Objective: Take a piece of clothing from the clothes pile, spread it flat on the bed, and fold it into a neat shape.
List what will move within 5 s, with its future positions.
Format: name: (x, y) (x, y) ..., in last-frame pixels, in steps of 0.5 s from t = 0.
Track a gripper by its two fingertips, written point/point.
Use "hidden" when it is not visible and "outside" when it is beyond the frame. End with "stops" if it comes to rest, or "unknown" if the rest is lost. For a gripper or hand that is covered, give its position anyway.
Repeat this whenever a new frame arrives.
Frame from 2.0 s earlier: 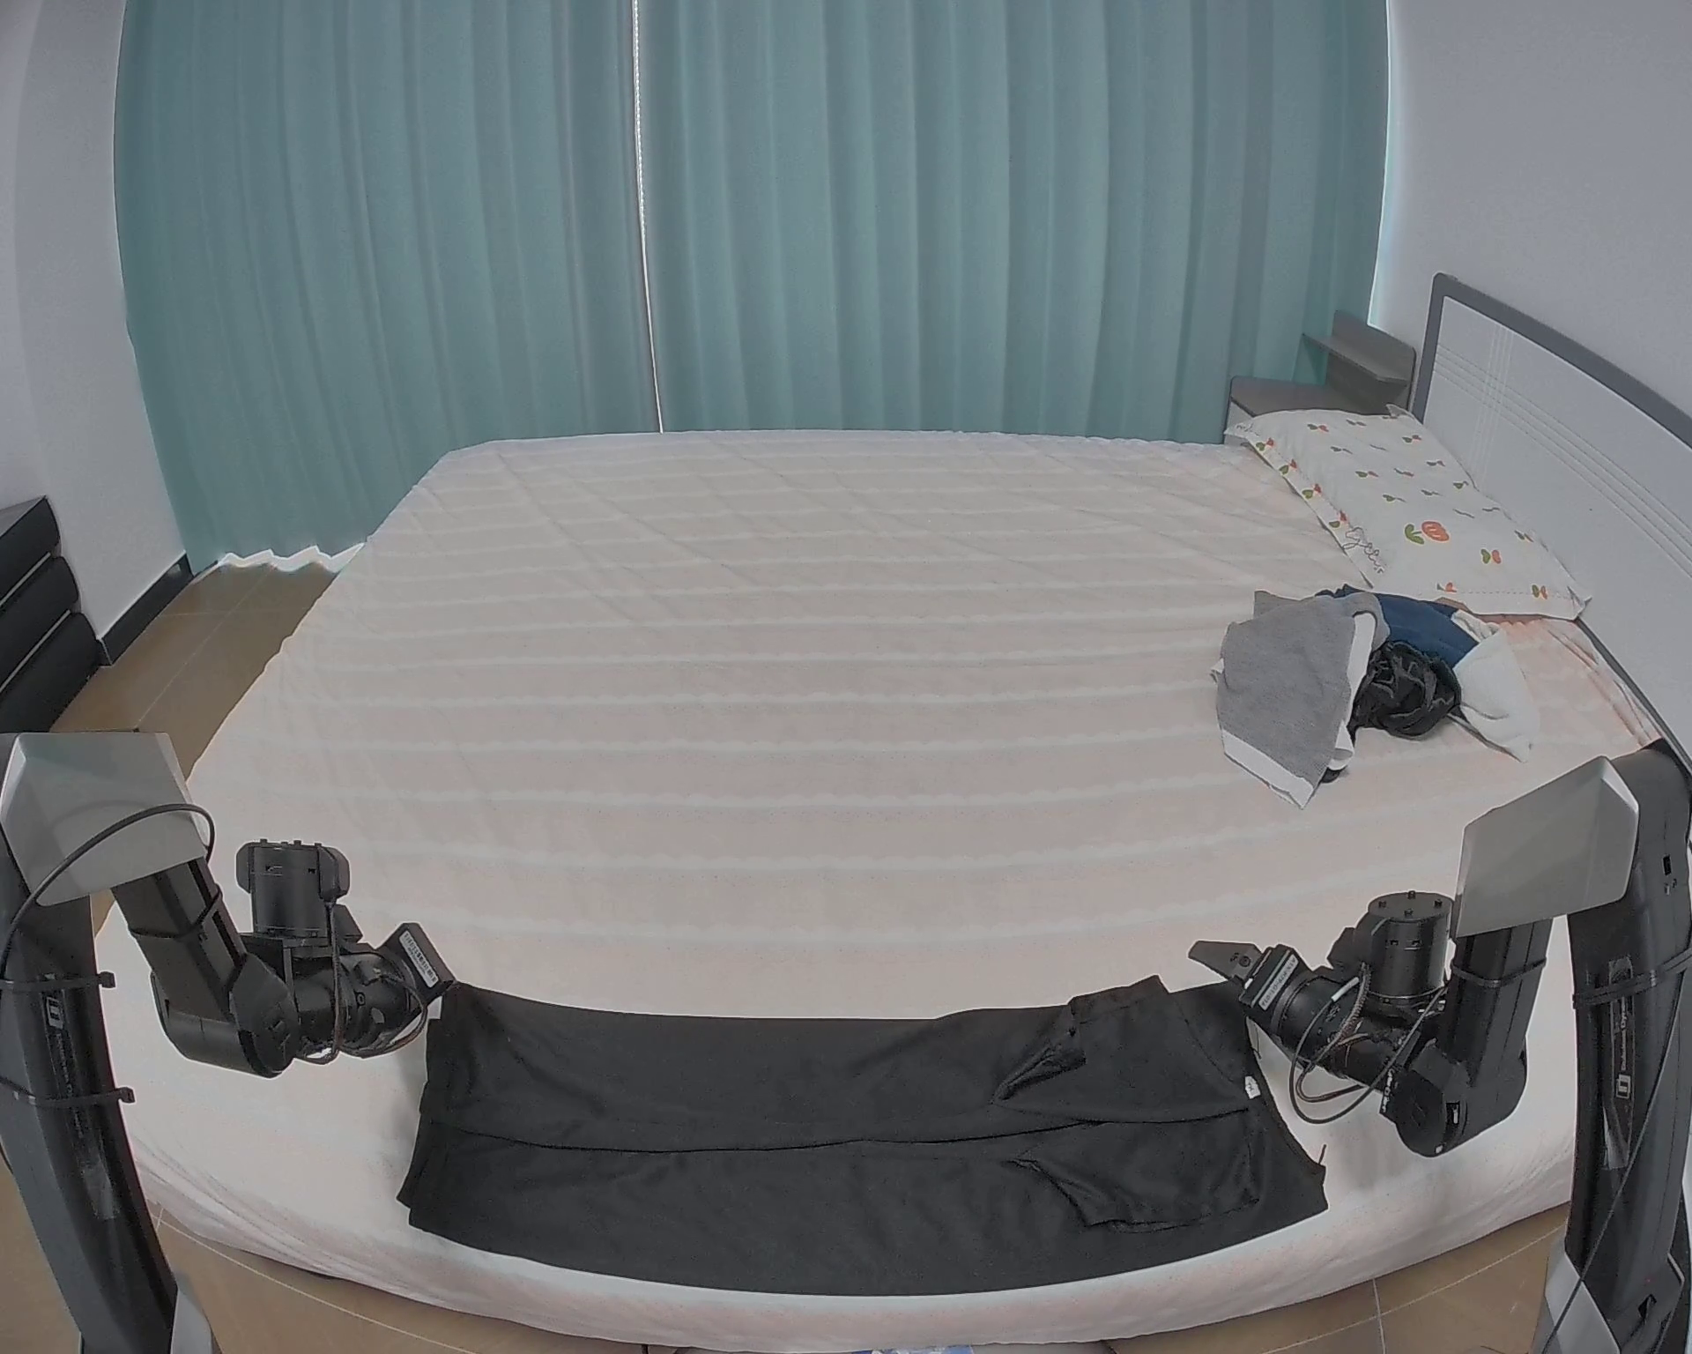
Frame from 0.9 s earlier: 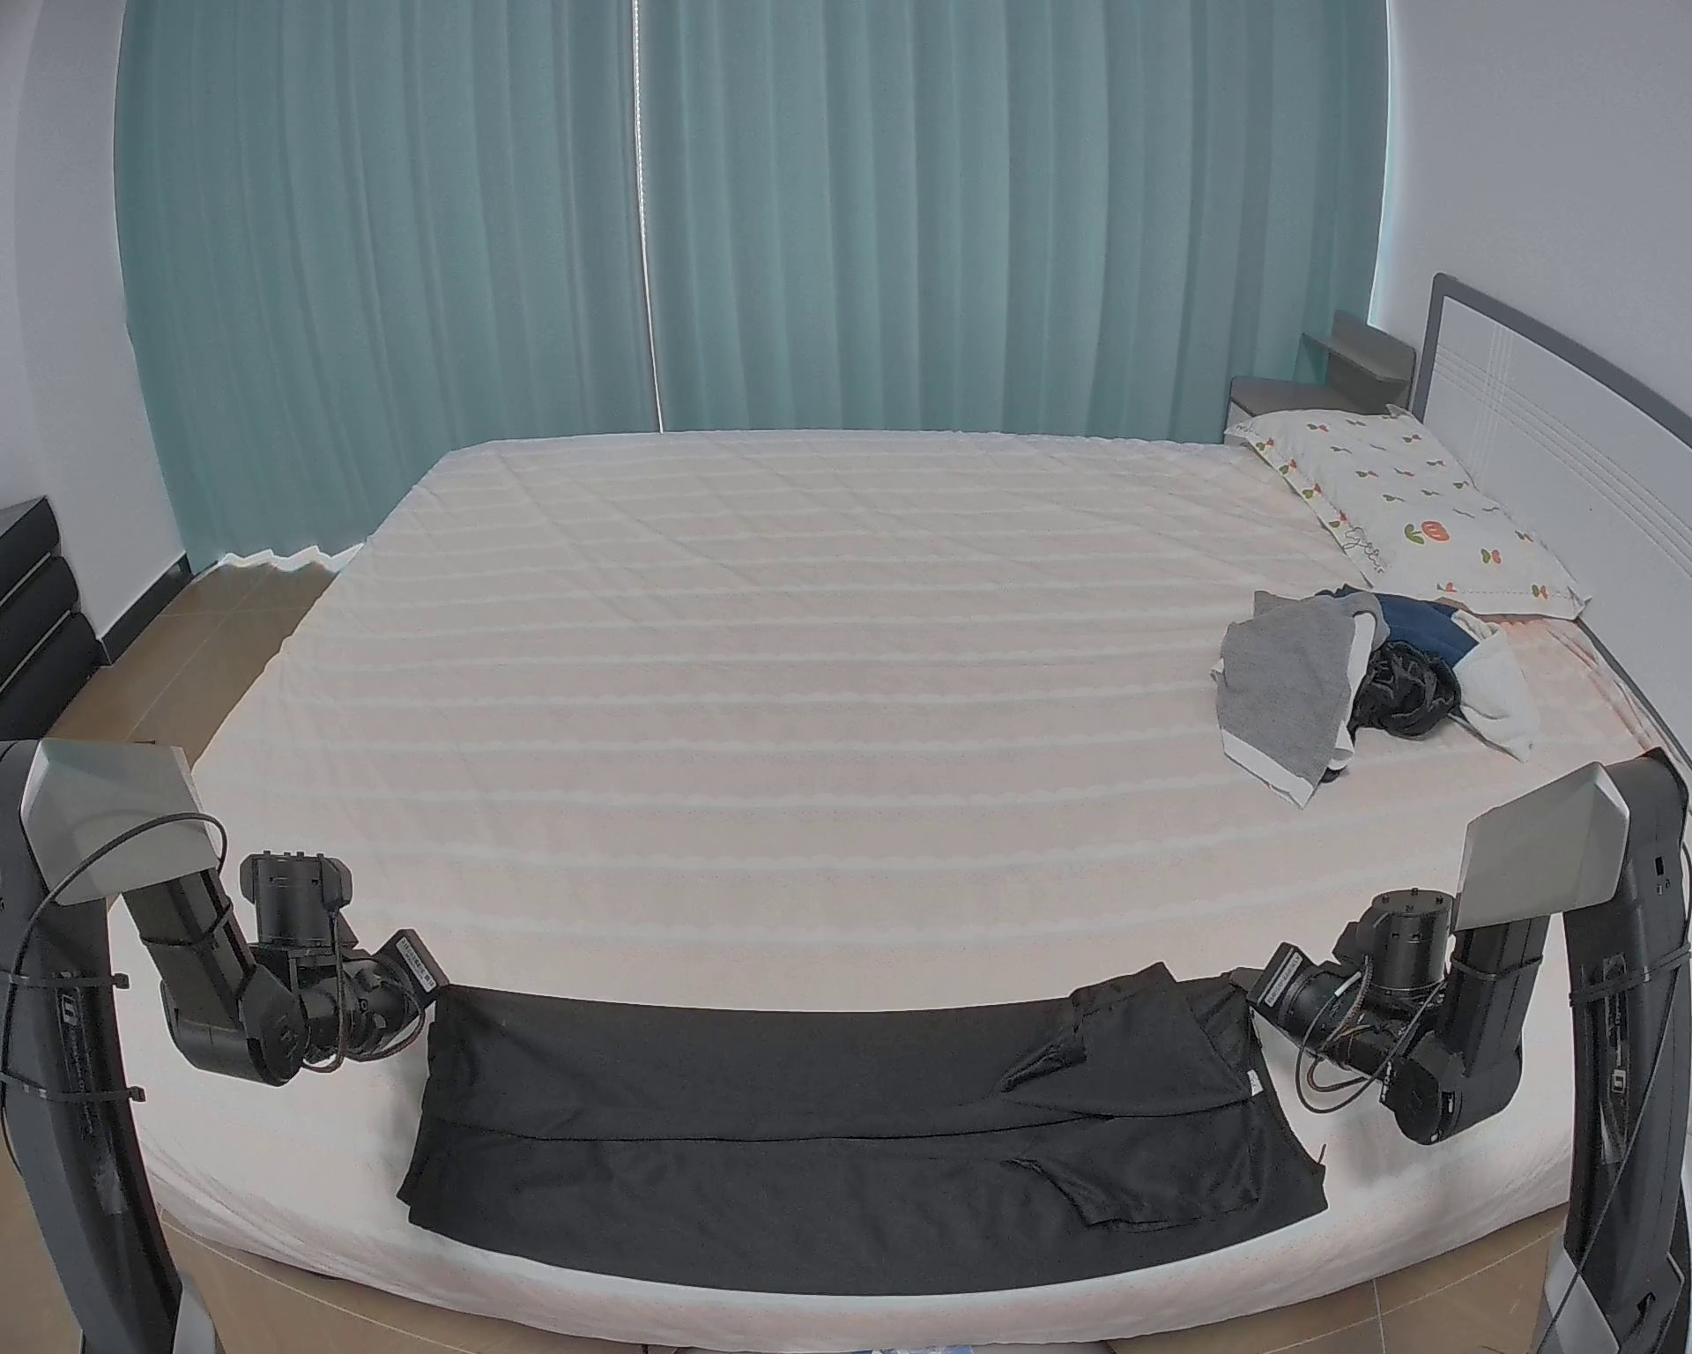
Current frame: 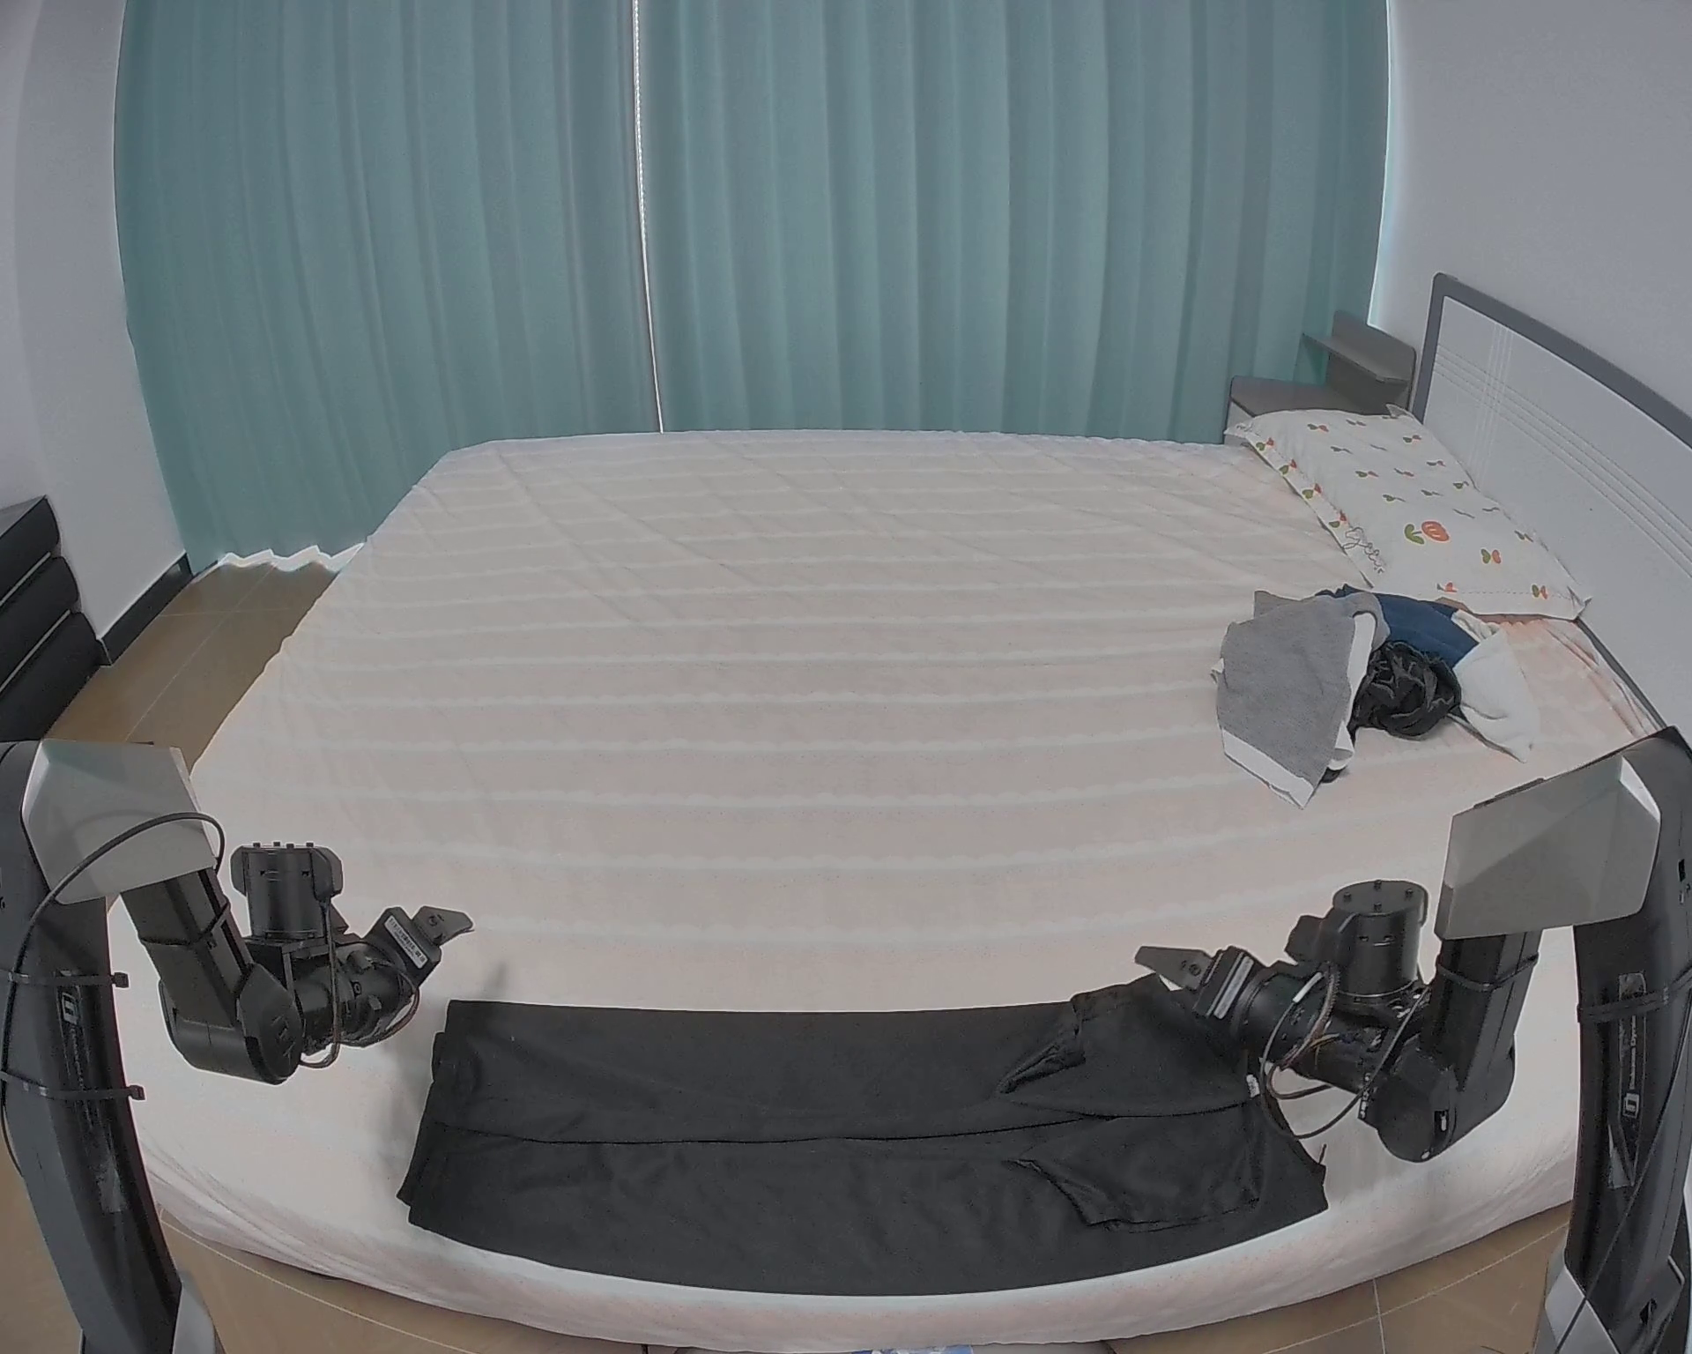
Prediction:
robot's right gripper: (1150, 942)/(1217, 990) (1041, 1002)/(1131, 1032) (992, 1034)/(1090, 1050) (960, 989)/(1058, 1008) (965, 949)/(1061, 977) (978, 1019)/(1081, 1026) (930, 989)/(1033, 1003) (944, 925)/(1040, 956) (973, 1008)/(1076, 1014) (919, 1007)/(1023, 1012) (993, 935)/(1088, 966)

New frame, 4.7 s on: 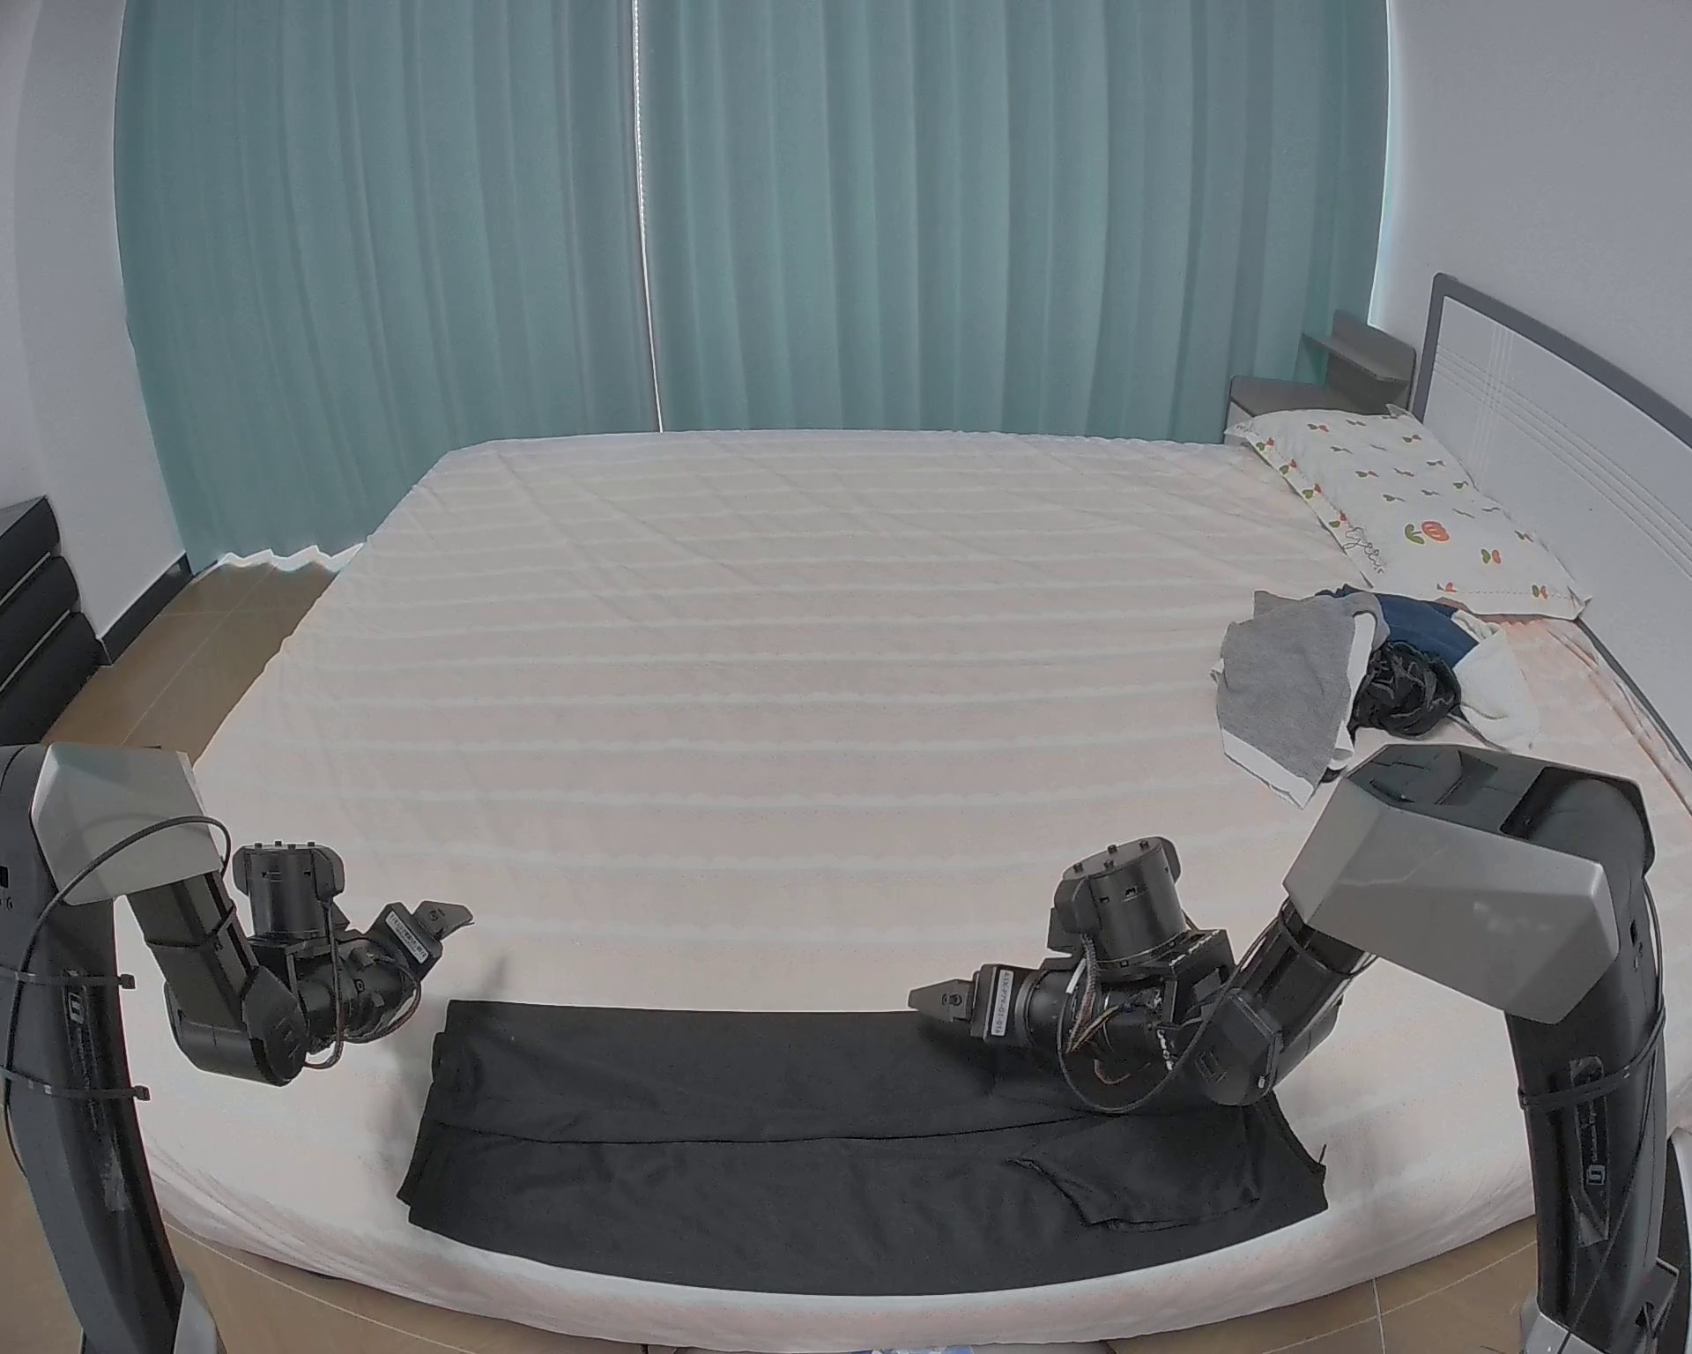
black trousers: (864, 1145) (864, 1145) (864, 1145) (864, 1145) (864, 1145) (864, 1139) (864, 1131) (864, 1124) (856, 1067) stops
robot's left gripper: (408, 986)/(466, 914) (409, 987)/(467, 915) (409, 987)/(467, 915) (408, 987)/(466, 915) (408, 986)/(466, 914) (408, 986)/(466, 914) (406, 980)/(464, 907) (415, 983)/(477, 909) (419, 1056)/(475, 972) stops
robot's right gripper: (920, 986)/(1023, 1001) (1056, 943)/(1146, 977) (1116, 981)/(1199, 1011) (1161, 1017)/(1177, 1020) (1196, 1022)/(1200, 1023) (1216, 1027)/(1221, 1028) (1171, 990)/(1253, 1019) (1171, 971)/(1236, 1035) (1158, 1052)/(1226, 1115) (1164, 1067)/(1239, 1118) (1163, 1034)/(1235, 1088)

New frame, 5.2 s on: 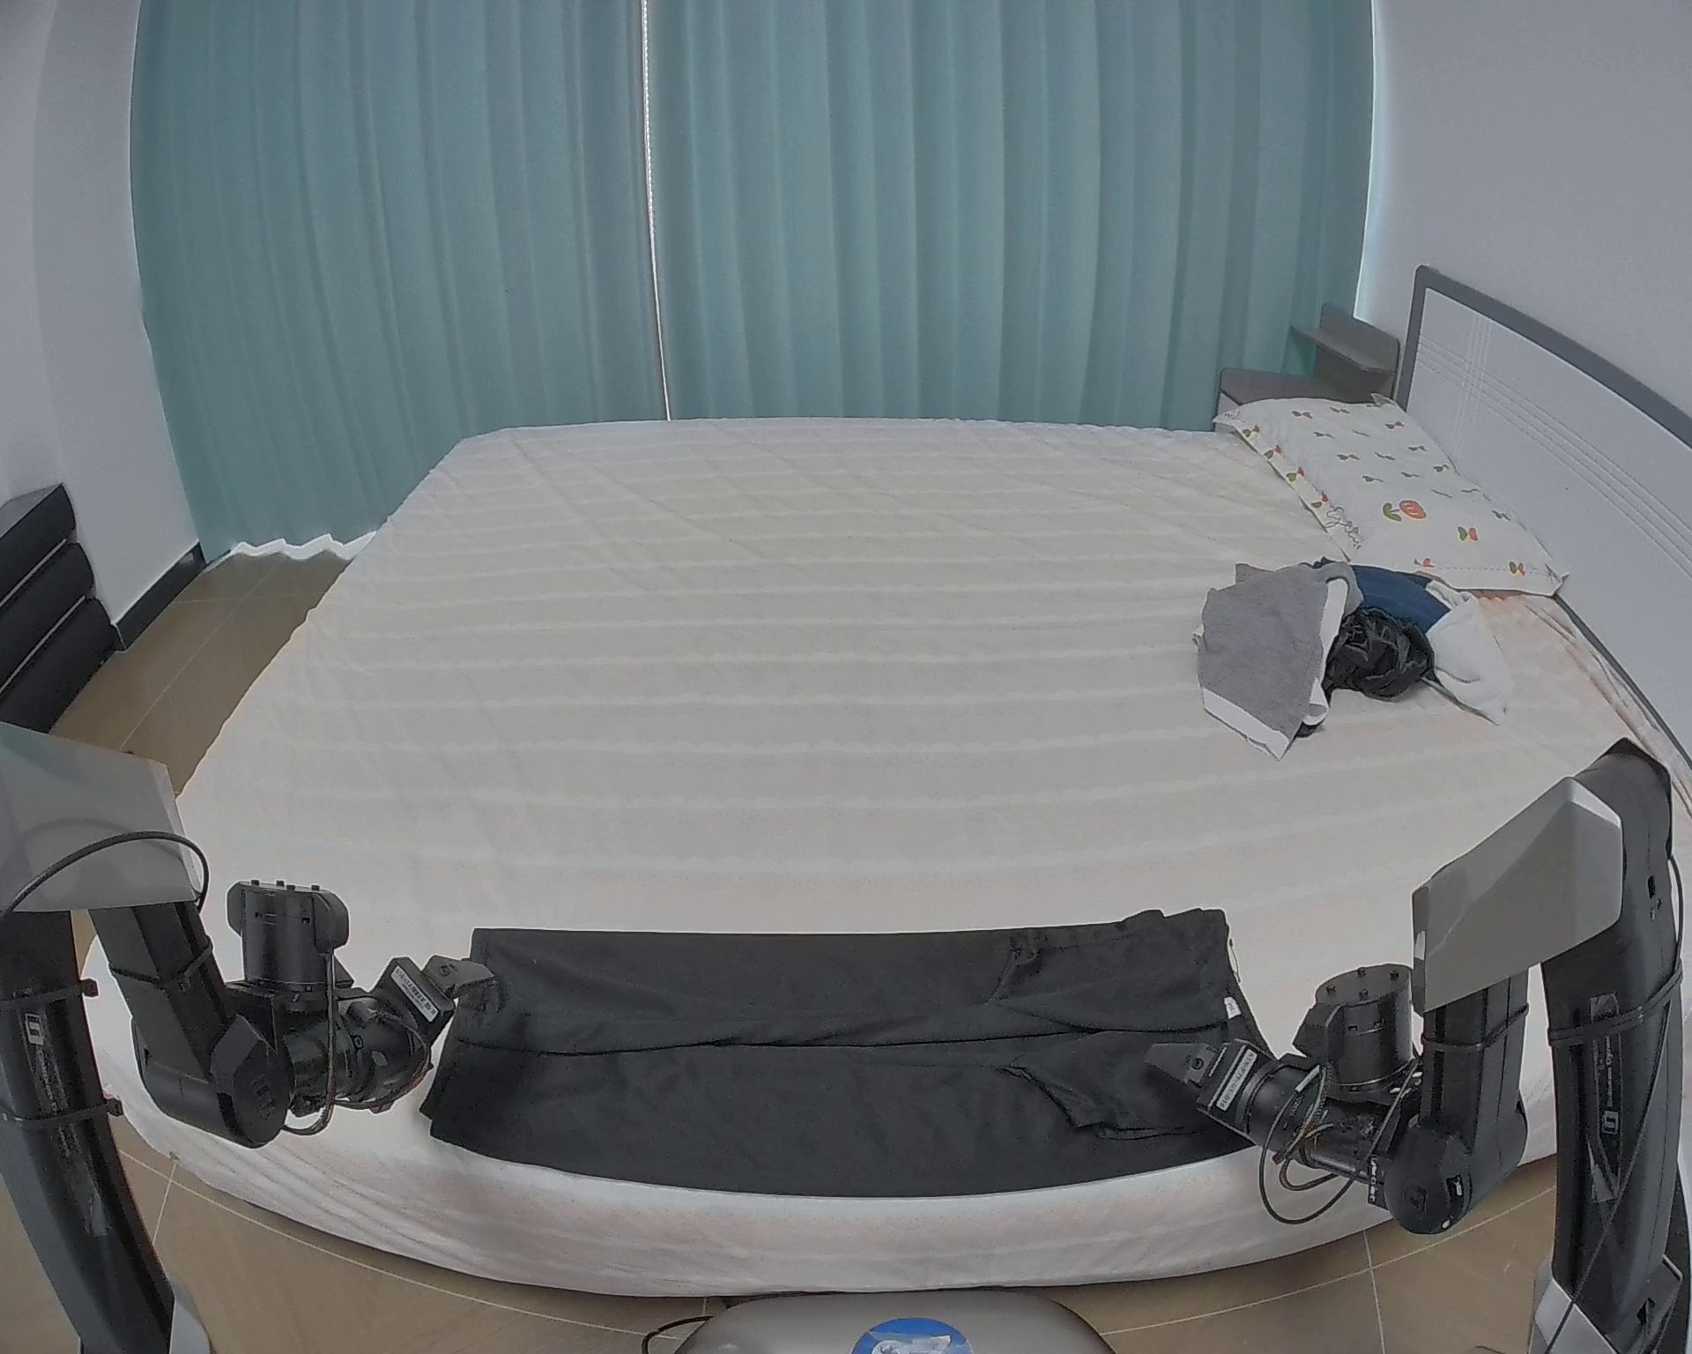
robot's left gripper: (428, 1058)/(486, 975) (428, 1056)/(486, 973) (428, 1056)/(486, 974) (429, 1060)/(496, 986) (442, 1038)/(518, 974) (453, 997)/(457, 993) (448, 980)/(452, 976) (434, 1001)/(470, 964) (389, 996)/(444, 915) (425, 939)/(488, 867) (453, 949)/(528, 894)
robot's right gripper: (1159, 1043)/(1235, 1092) (1193, 1084)/(1207, 1091) (1215, 1098)/(1220, 1101) (1186, 1067)/(1261, 1117) (1200, 1018)/(1263, 1084) (1199, 1021)/(1262, 1086) (1196, 1027)/(1260, 1092) stops

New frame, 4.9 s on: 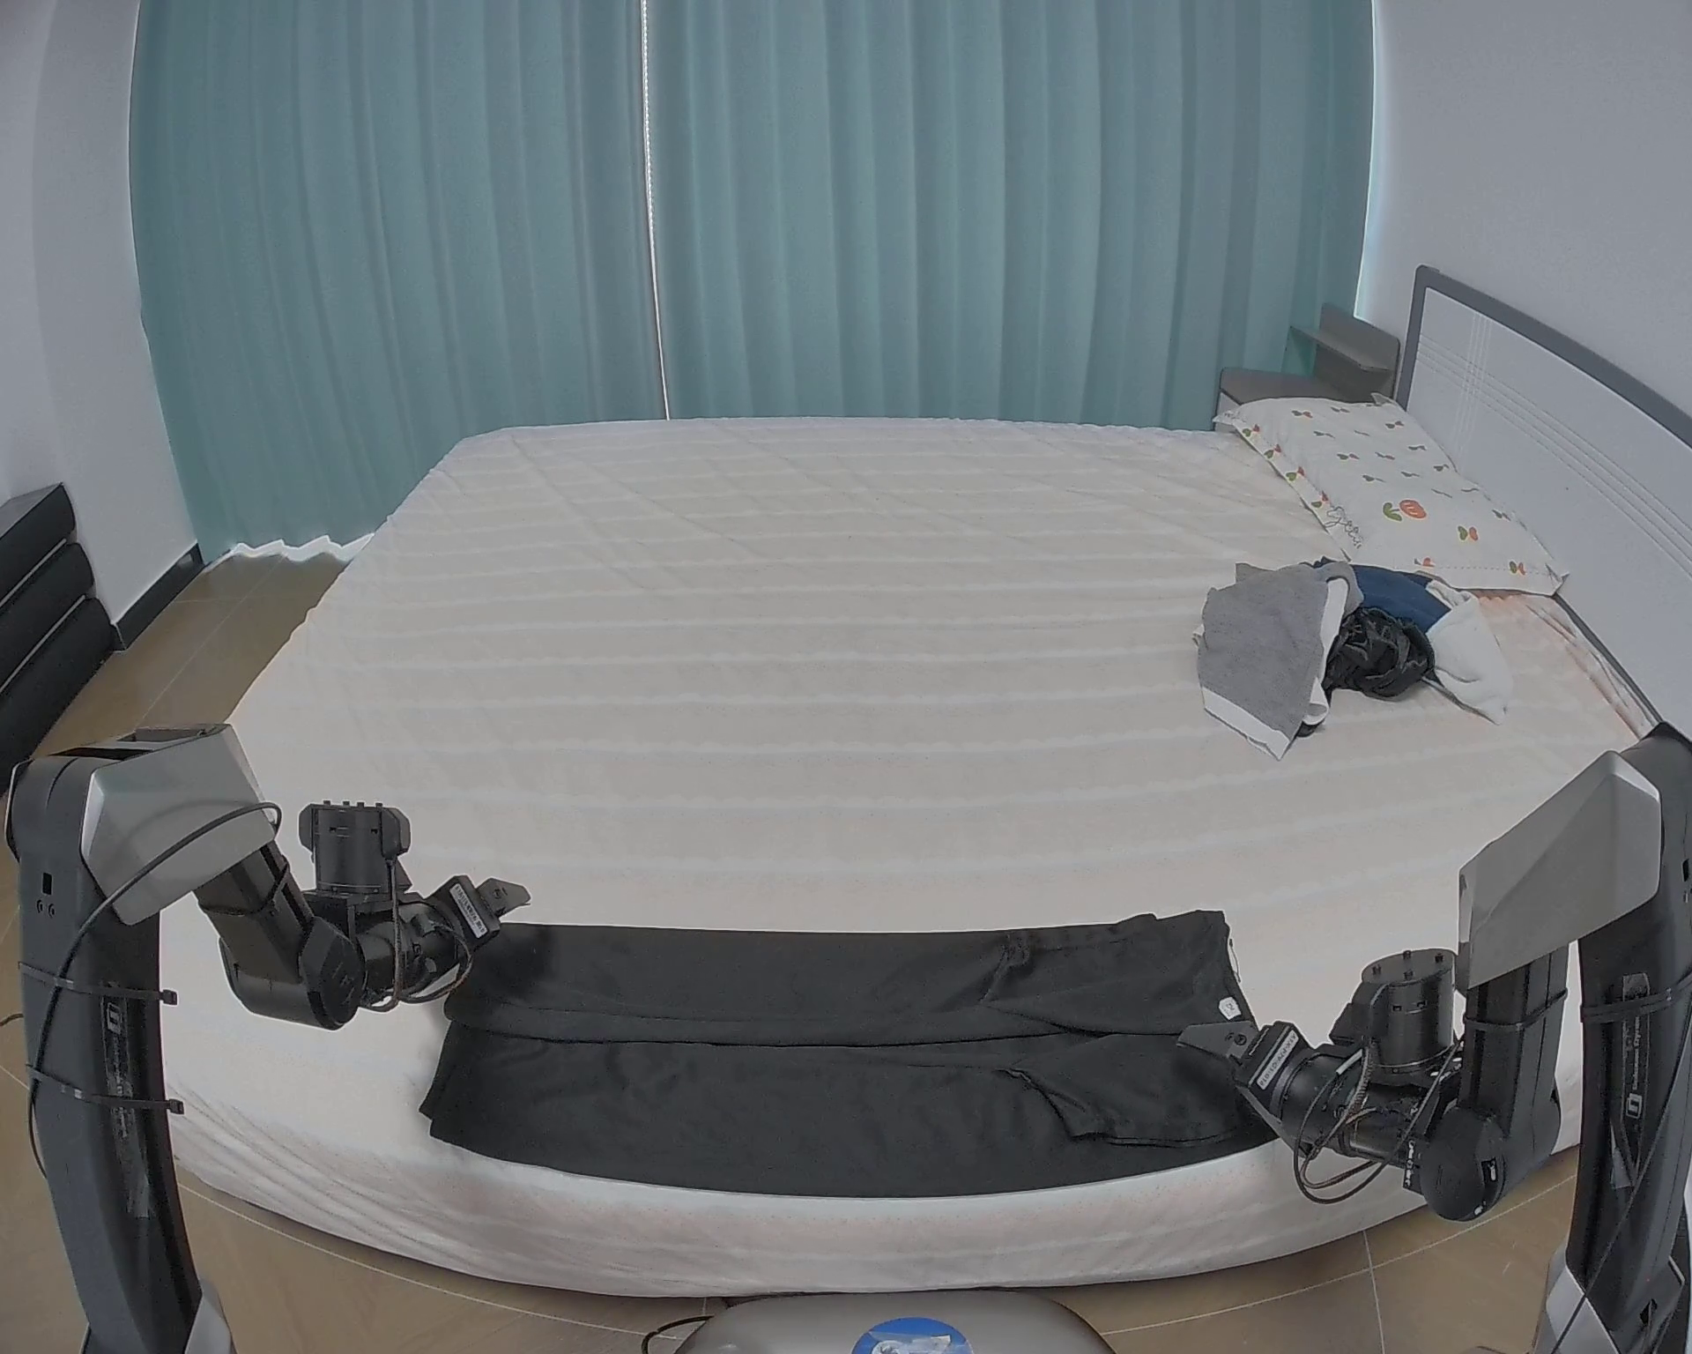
robot's left gripper: (450, 951)/(524, 895) (482, 923)/(494, 914) (474, 908)/(478, 904) (472, 903)/(476, 899) (432, 928)/(498, 861) (440, 970)/(524, 933) (454, 995)/(543, 970) (461, 999)/(540, 984) (490, 993)/(497, 991) (486, 990)/(494, 989) (493, 969)/(499, 966)
robot's right gripper: (1190, 1028)/(1249, 1095) (1189, 1032)/(1248, 1099) (1186, 1034)/(1247, 1100) (1186, 1034)/(1246, 1100) (1186, 1035)/(1246, 1101) (1186, 1036)/(1247, 1102) (1186, 1036)/(1246, 1102) (1186, 1037)/(1246, 1102) (1187, 1035)/(1247, 1101) (1222, 975)/(1265, 1059) (1242, 935)/(1275, 1026)

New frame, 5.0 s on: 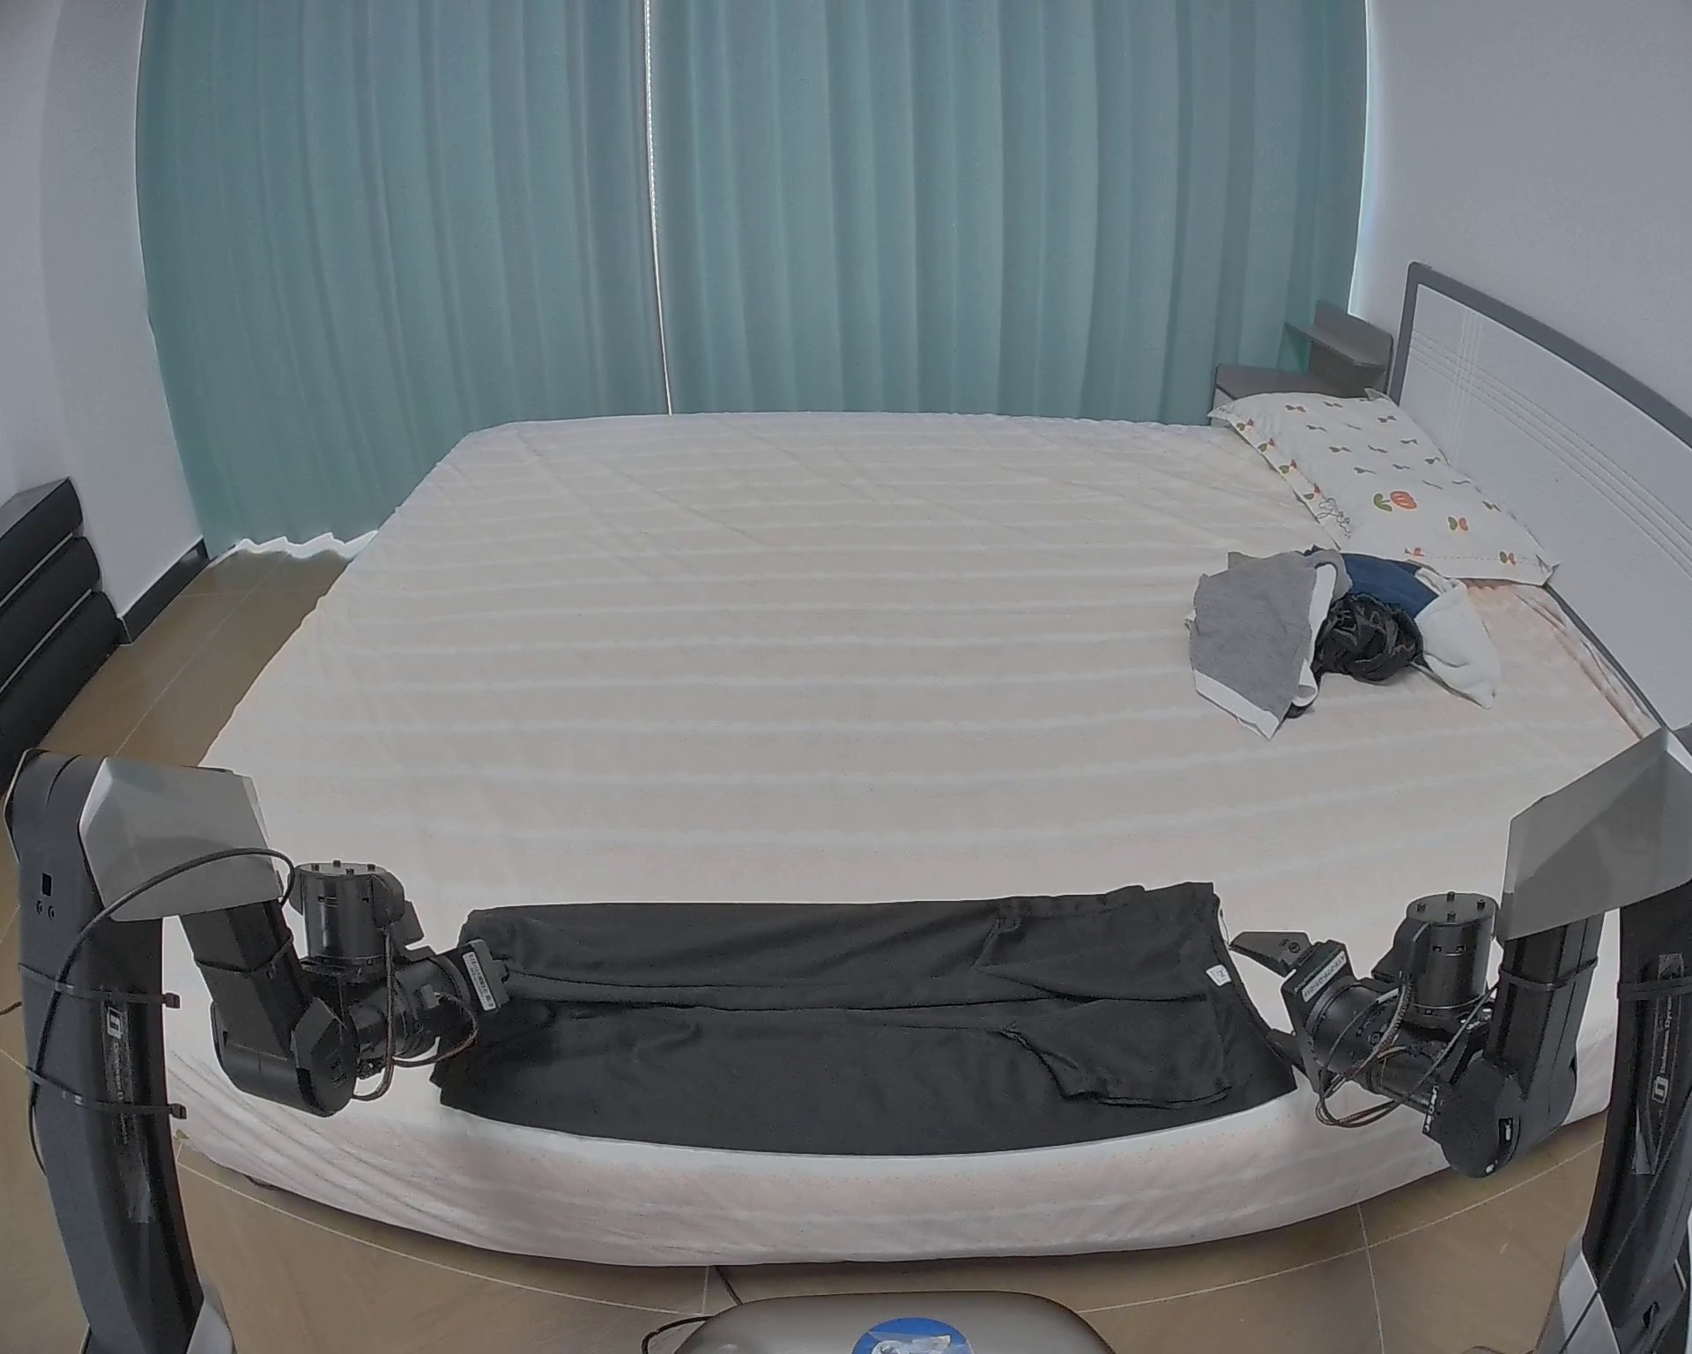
black trousers: (851, 1021) (846, 1015) (793, 1018) (740, 1018) (670, 1020) (605, 1023) (605, 1031) (605, 1031) (658, 1033) (725, 1035) (845, 1038)
robot's left gripper: (493, 969)/(499, 966) (506, 944)/(513, 941) (524, 947)/(532, 944) (594, 931)/(603, 928) (675, 921)/(685, 918) (730, 931)/(739, 928) (671, 957)/(781, 900) (540, 973)/(626, 891) (455, 970)/(508, 869) stops
robot's right gripper: (1242, 935)/(1275, 1026) (1241, 937)/(1274, 1027) (1239, 939)/(1273, 1029) (1236, 945)/(1270, 1034) (1234, 947)/(1269, 1036) (1232, 951)/(1268, 1039) (1230, 954)/(1268, 1041) (1227, 957)/(1266, 1044) (1223, 964)/(1263, 1048) stops

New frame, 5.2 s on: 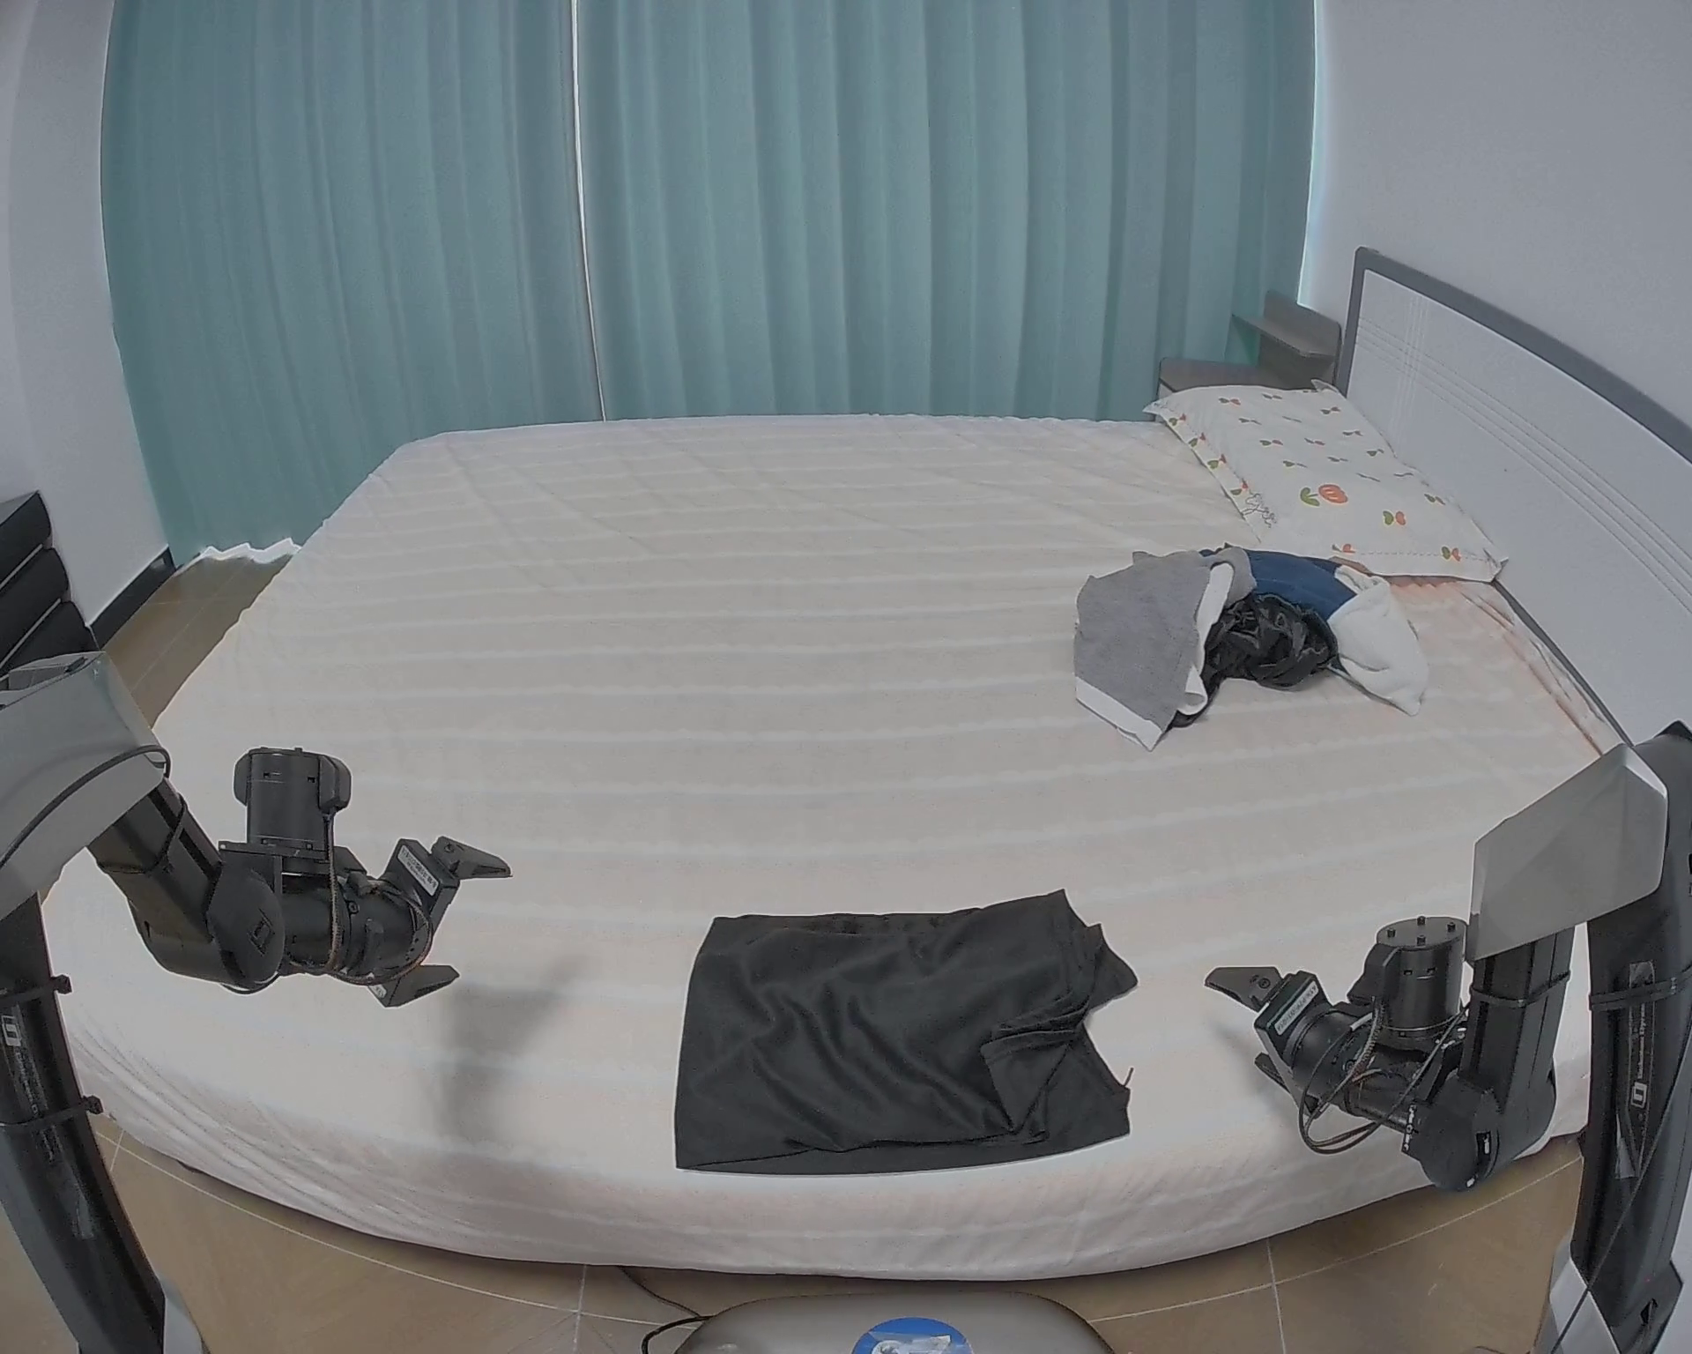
black trousers: (894, 1039) (1015, 1037) (1036, 1047) (1038, 1047) (1040, 1049) (1041, 1053) (1043, 1062) (1045, 1079) stops
robot's right gripper: (1217, 970)/(1262, 1050) (1152, 987)/(1232, 1039) (1121, 1004)/(1218, 1032) (1185, 1042)/(1190, 1043) (1252, 1074)/(1258, 1075) (1235, 1076)/(1311, 1088) (1216, 936)/(1289, 979) (1150, 895)/(1216, 946) (1148, 889)/(1215, 940) (1189, 916)/(1197, 922) (1228, 907)/(1232, 910)

